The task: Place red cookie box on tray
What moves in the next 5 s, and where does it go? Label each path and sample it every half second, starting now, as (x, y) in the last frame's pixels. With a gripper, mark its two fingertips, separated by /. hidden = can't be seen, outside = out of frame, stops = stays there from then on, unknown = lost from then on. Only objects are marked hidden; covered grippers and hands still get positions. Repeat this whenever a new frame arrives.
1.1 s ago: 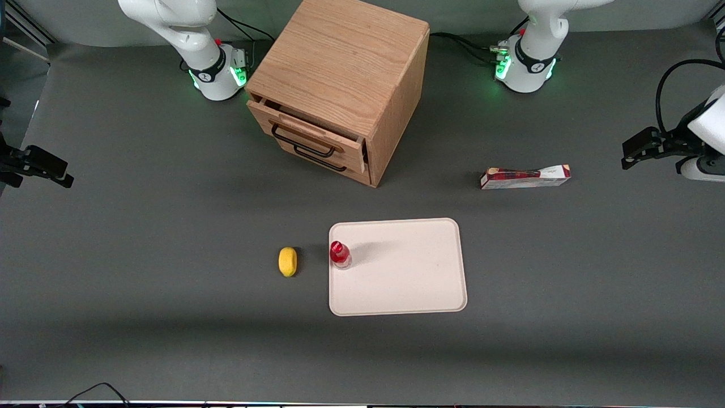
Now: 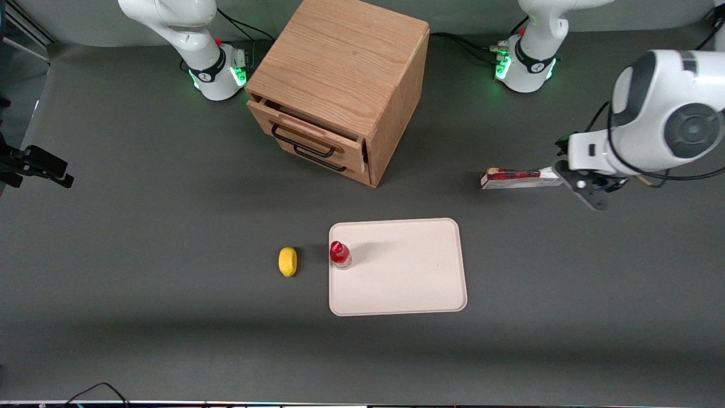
red cookie box: (526, 177) (526, 177) (526, 177) (526, 177) (526, 181) (532, 187) (544, 195) (534, 224) (501, 251) (481, 254) (461, 257)
gripper: (561, 154)/(590, 180) (540, 153)/(556, 182) (526, 160)/(540, 186) (519, 166)/(532, 192) (520, 178)/(523, 184) (525, 184)/(526, 186) (544, 191)/(545, 192) (538, 224)/(540, 225) (486, 266)/(488, 267) (456, 270)/(458, 270) (449, 261)/(452, 261)

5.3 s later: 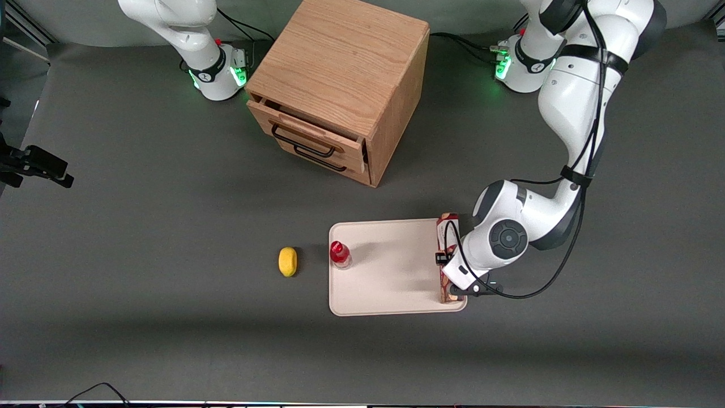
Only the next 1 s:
gripper: (445, 263)/(461, 263) (464, 275)/(499, 273) (559, 226)/(603, 224)

